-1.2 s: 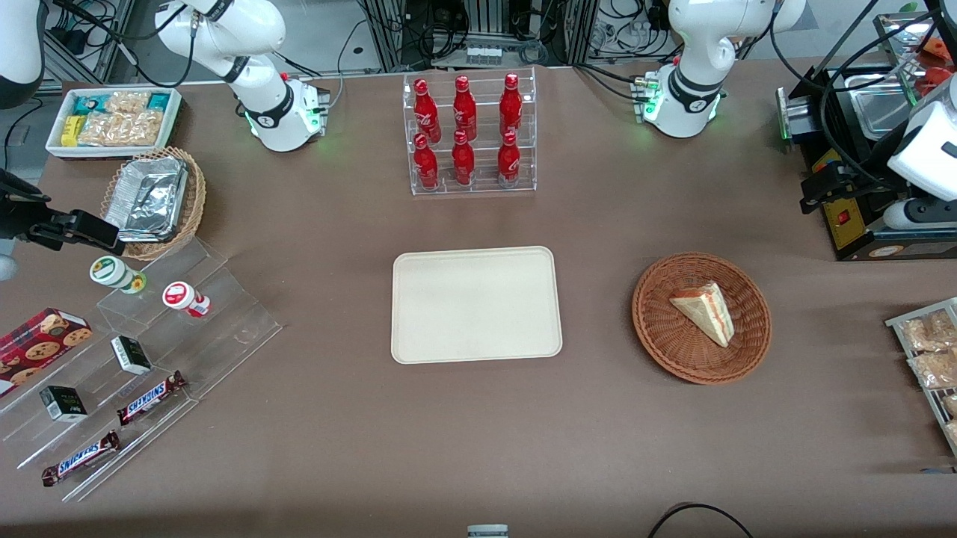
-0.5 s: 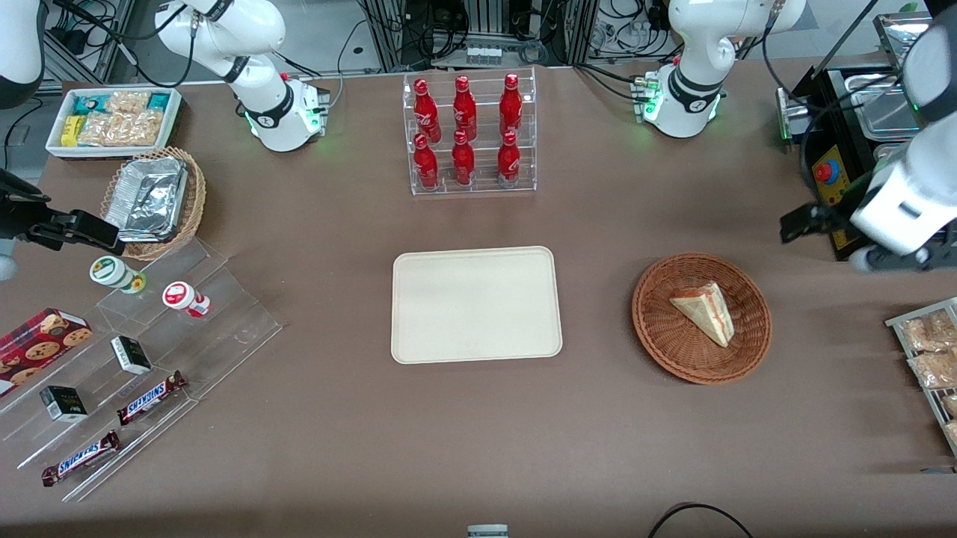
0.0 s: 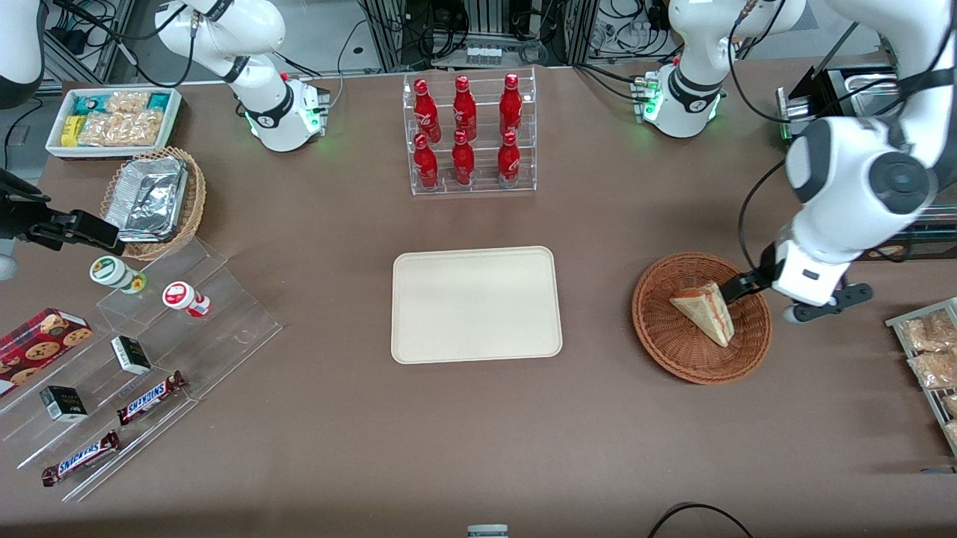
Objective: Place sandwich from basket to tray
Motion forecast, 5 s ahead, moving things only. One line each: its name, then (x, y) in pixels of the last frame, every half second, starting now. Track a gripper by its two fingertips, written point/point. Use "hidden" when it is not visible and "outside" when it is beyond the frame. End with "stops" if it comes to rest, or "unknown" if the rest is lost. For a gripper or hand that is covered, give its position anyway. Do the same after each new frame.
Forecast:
triangular sandwich: (704, 312) (704, 313) (704, 314) (704, 315) (720, 304) (646, 299) (556, 312) (498, 313) (485, 308) (481, 304) (477, 301)
gripper: (728, 299)/(771, 284) (705, 307)/(740, 286) (693, 311)/(727, 292) (699, 311)/(715, 302) (721, 295)/(728, 291) (644, 286)/(652, 283) (547, 296)/(555, 295) (484, 299)/(491, 298) (482, 296)/(488, 296) (477, 292)/(484, 292) (469, 290)/(487, 291)

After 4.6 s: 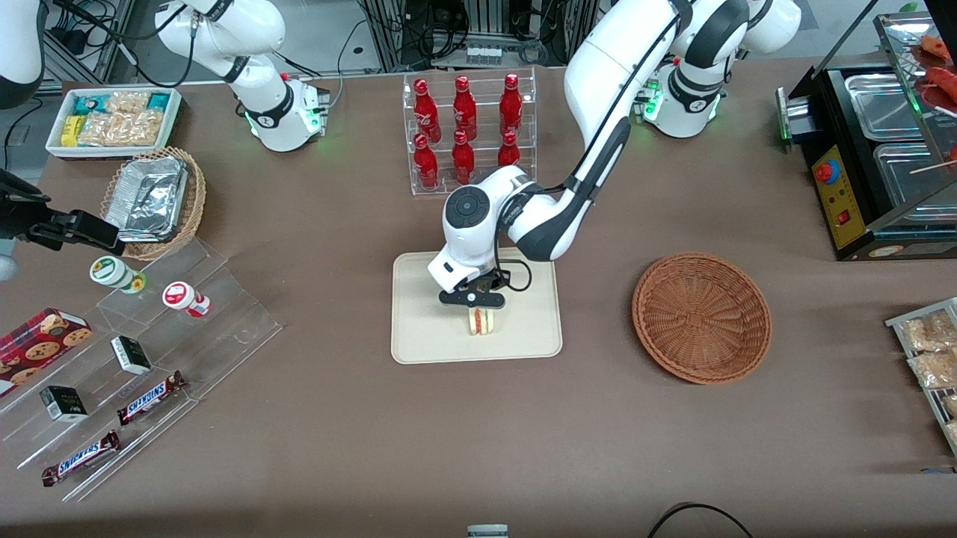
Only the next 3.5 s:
gripper: (478, 292)/(484, 292) (465, 291)/(489, 292) (465, 290)/(510, 290) (576, 272)/(629, 259) (678, 246)/(736, 236) (764, 218)/(825, 214) (804, 215)/(866, 211) (812, 215)/(873, 211)

